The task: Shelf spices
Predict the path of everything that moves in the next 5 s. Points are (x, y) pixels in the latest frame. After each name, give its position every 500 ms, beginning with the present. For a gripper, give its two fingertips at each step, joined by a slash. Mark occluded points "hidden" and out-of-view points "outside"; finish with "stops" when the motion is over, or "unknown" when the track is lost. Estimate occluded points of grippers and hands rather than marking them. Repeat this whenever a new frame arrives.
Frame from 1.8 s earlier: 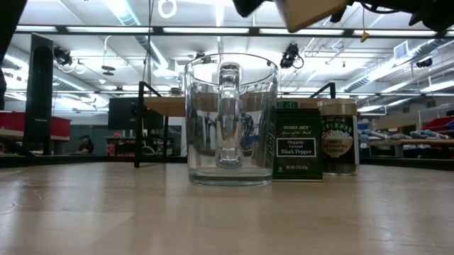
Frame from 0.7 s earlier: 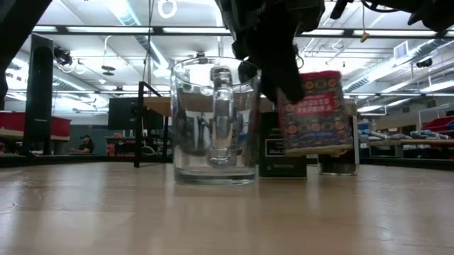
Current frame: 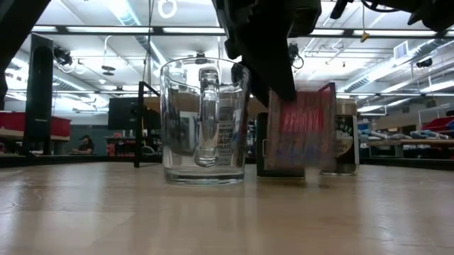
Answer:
smoked paprika tin: (302, 132) (294, 144) stops
robot's left gripper: (280, 117)/(287, 102) (277, 80)/(287, 64) (244, 18)/(249, 13) outside outside outside outside outside outside outside (123, 8)/(123, 8)
robot's right gripper: outside outside outside outside outside outside outside outside outside (269, 45)/(264, 56) (277, 98)/(267, 103)

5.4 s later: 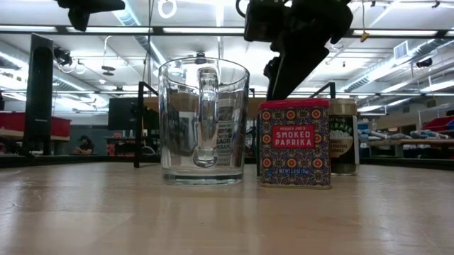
green black pepper tin: (281, 142) (281, 142) (272, 109) (245, 72) (214, 59) (203, 73) (205, 77) (205, 77) (204, 79) (204, 86) (204, 89)
robot's left gripper: (126, 6)/(126, 6) (127, 20)/(127, 20) (127, 20)/(127, 20) (127, 19)/(127, 19) (127, 20)/(127, 20) (131, 24)/(131, 24) (132, 25)/(132, 25) (133, 24)/(133, 24) (133, 24)/(133, 24) (132, 25)/(132, 25) (131, 28)/(131, 28)
robot's right gripper: (276, 103)/(268, 112) (282, 128)/(274, 134) (266, 102)/(262, 107) (251, 39)/(247, 43) (215, 50)/(215, 50) (204, 63)/(204, 64) (209, 73)/(209, 74) (207, 75)/(207, 76) (203, 72)/(204, 74) (192, 59)/(193, 57) (203, 69)/(203, 69)

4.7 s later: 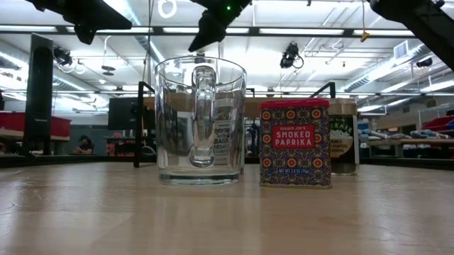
robot's left gripper: (132, 26)/(132, 26) (131, 28)/(131, 28) (131, 28)/(131, 28) (131, 28)/(131, 28) (131, 28)/(131, 28) (132, 24)/(132, 24) (132, 24)/(132, 24) (151, 25)/(151, 25) (164, 33)/(164, 33) stops
robot's right gripper: (190, 50)/(191, 48) (202, 68)/(202, 68) (190, 57)/(190, 57) (200, 13)/(200, 13) outside outside outside (296, 17)/(296, 17) (249, 65)/(249, 65) (215, 78)/(215, 78) (214, 87)/(214, 87)

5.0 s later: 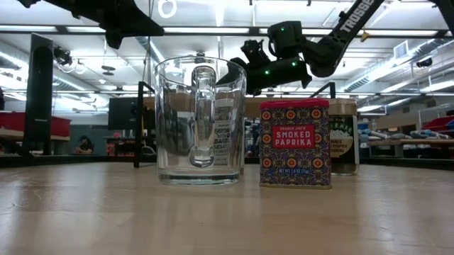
robot's left gripper: (164, 33)/(164, 32) (165, 32)/(165, 32) (183, 66)/(183, 66) (198, 87)/(198, 87) (198, 89)/(198, 89) (201, 82)/(201, 82) stops
robot's right gripper: (214, 87)/(214, 87) (215, 84)/(215, 84) (216, 82)/(216, 82) (216, 86)/(216, 86) (215, 84)/(215, 84) (211, 78)/(211, 78) (211, 79)/(211, 79) (214, 82)/(214, 82) stops

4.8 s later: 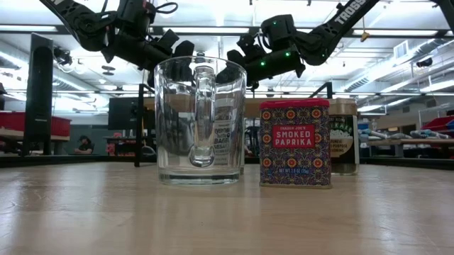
robot's right gripper: (213, 82)/(213, 82) (215, 82)/(215, 82) (203, 47)/(203, 47) outside (193, 43)/(193, 43) (219, 71)/(219, 71) (211, 90)/(211, 90) (212, 85)/(212, 85) (212, 86)/(212, 86) (214, 85)/(214, 85) (208, 84)/(208, 84)

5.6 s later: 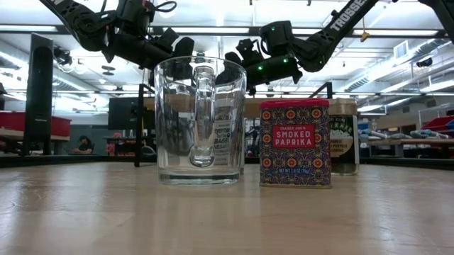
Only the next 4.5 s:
robot's left gripper: (200, 78)/(200, 78) (200, 78)/(200, 78) (201, 77)/(201, 77) (203, 72)/(203, 72) (203, 77)/(203, 77) (198, 84)/(198, 84) (199, 79)/(199, 79) (202, 69)/(202, 69) (199, 64)/(199, 64) (180, 46)/(180, 46)
robot's right gripper: (211, 85)/(211, 85) (210, 82)/(210, 82) (209, 82)/(209, 82) (210, 82)/(210, 82) (210, 83)/(210, 83) (207, 81)/(207, 81) (204, 79)/(204, 79) (201, 73)/(201, 73) (190, 41)/(190, 41) (189, 74)/(189, 74)

